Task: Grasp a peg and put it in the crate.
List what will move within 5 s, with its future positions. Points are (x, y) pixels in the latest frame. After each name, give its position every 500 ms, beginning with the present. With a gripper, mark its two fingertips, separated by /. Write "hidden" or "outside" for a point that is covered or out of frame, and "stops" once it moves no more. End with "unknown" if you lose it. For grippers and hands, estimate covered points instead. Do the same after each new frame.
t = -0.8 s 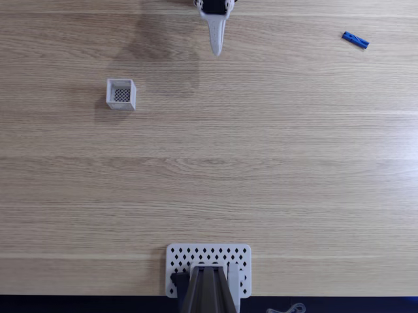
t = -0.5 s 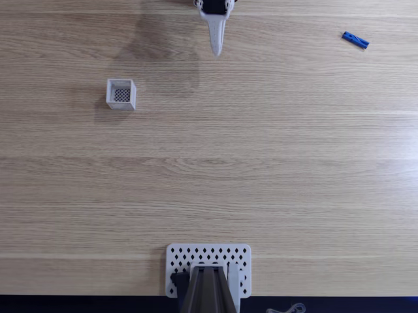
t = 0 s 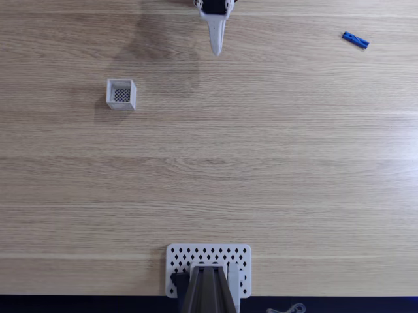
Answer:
blue clothes peg: (355, 40) (355, 40) (355, 40) (355, 40) (355, 40) (355, 40) (355, 40) (355, 40) (354, 44) (349, 56) (300, 83)
gripper: (219, 51)/(219, 51) (219, 51)/(219, 51) (226, 62)/(226, 62) (271, 73)/(271, 73) (329, 39)/(329, 39) (329, 17)/(329, 17) (333, 22)/(337, 14) (346, 36)/(350, 28) (348, 45)/(353, 37) (348, 45)/(349, 43) (304, 83)/(307, 81)

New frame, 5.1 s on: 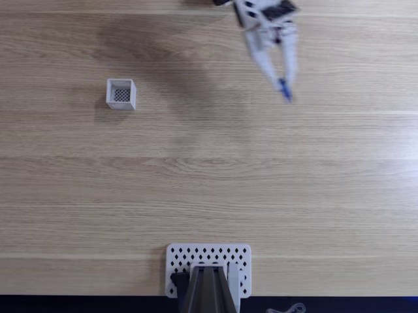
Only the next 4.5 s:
blue clothes peg: (285, 90) (181, 85) (123, 77) (112, 92) (112, 94) (114, 95) (116, 94) (122, 92) stops
gripper: (283, 86)/(286, 85) (183, 82)/(186, 83) (129, 76)/(131, 77) (118, 90)/(120, 91) (119, 93)/(121, 94) (113, 90)/(120, 95) (118, 90)/(118, 90) (194, 89)/(194, 89) (226, 55)/(226, 55) (218, 55)/(218, 55)

